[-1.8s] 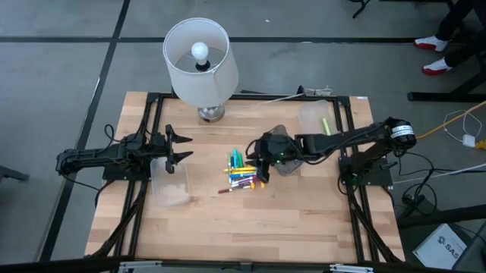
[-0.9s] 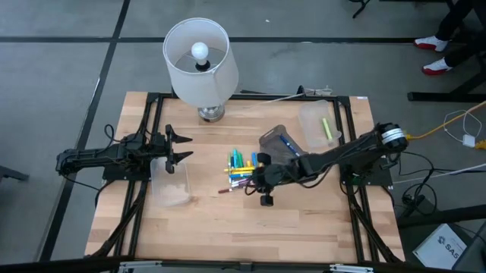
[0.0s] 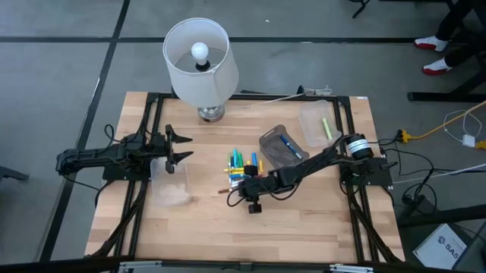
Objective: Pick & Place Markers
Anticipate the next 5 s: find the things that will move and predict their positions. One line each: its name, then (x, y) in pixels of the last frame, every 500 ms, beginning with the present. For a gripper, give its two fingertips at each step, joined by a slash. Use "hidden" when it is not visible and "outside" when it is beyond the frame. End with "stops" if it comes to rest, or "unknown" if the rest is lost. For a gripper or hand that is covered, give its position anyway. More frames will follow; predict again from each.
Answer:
brown-capped marker: (235, 189) (235, 189) (235, 189) (235, 190) (233, 190) (229, 190) (227, 187) (230, 181) (240, 168) (252, 155) (269, 143)
robot's right gripper: (237, 196)/(237, 191) (235, 193)/(235, 188) (237, 190)/(237, 185) (237, 190)/(237, 186) (236, 190)/(236, 189) (231, 191)/(231, 190) (226, 193)/(226, 192) (233, 180)/(233, 179) (242, 170)/(242, 168) (258, 154)/(258, 152) (273, 145)/(274, 143)

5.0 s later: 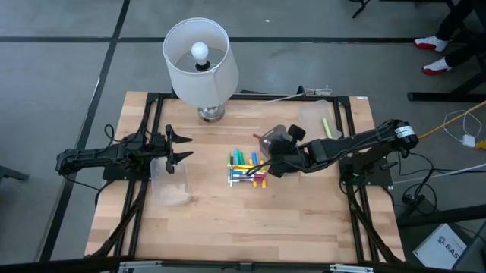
brown-capped marker: (269, 143) (275, 141) (280, 140) (283, 142) (286, 145) (286, 147) (287, 150) hidden hidden hidden hidden
robot's right gripper: (273, 145)/(274, 143) (283, 142)/(285, 140) (284, 142)/(286, 140) (287, 144)/(288, 143) (287, 148)/(288, 147) (284, 149)/(286, 148) (282, 155)/(284, 154) (283, 155)/(285, 154) (285, 152)/(286, 151) stops

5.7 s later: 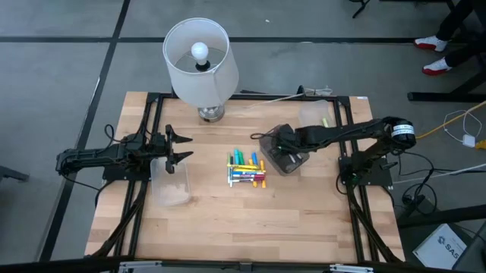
robot's right gripper: (278, 146)/(282, 144) (264, 128)/(268, 125) (259, 145)/(263, 141) (259, 169)/(261, 163) (257, 182)/(257, 176) (254, 182)/(253, 176) (249, 181)/(248, 176) (252, 177)/(251, 172) (254, 180)/(253, 175) (260, 180)/(259, 176) (259, 181)/(258, 177)

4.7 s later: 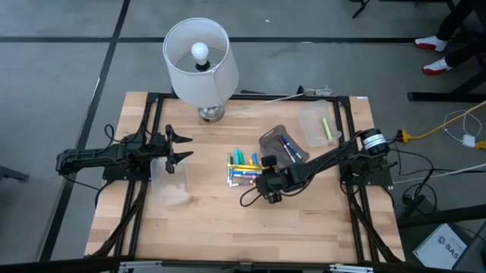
pink-capped marker: (248, 177) (249, 181) (249, 181) (248, 180) (248, 173) (248, 167) (243, 175) (239, 180) (240, 171) (241, 162) (248, 153)
robot's right gripper: (260, 181)/(259, 176) (258, 182)/(258, 179) (259, 182)/(258, 179) (258, 181)/(258, 179) (259, 174)/(259, 172) (259, 167)/(260, 165) (253, 177)/(253, 175) (248, 184)/(248, 182) (242, 184)/(242, 182) (249, 168)/(249, 166) (261, 156)/(262, 154)

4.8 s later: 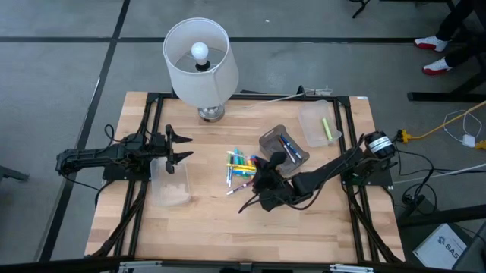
pink-capped marker: (242, 157) (257, 148) (273, 140) (280, 140) (283, 145) (283, 146) (283, 147) (282, 152) (282, 159) hidden (280, 162)
robot's right gripper: (255, 159)/(256, 157) (268, 153)/(270, 151) (282, 147)/(283, 145) (288, 148)/(290, 146) (290, 153)/(292, 151) (291, 156)/(292, 155) (291, 157)/(293, 154) (287, 152)/(290, 149) (280, 145)/(283, 142) (263, 151)/(265, 147) (248, 181)/(248, 177)

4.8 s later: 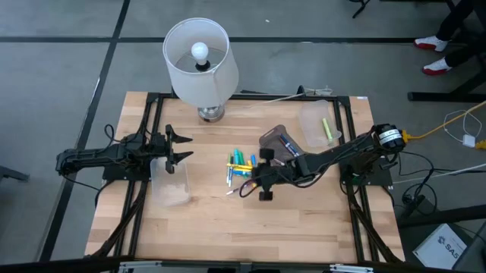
robot's right gripper: (249, 176)/(250, 171) (249, 189)/(249, 185) (246, 200)/(245, 196) (246, 199)/(245, 194) (246, 200)/(245, 195) (245, 192)/(244, 188) (242, 193)/(240, 186) (240, 188)/(238, 181) (241, 188)/(239, 181) stops

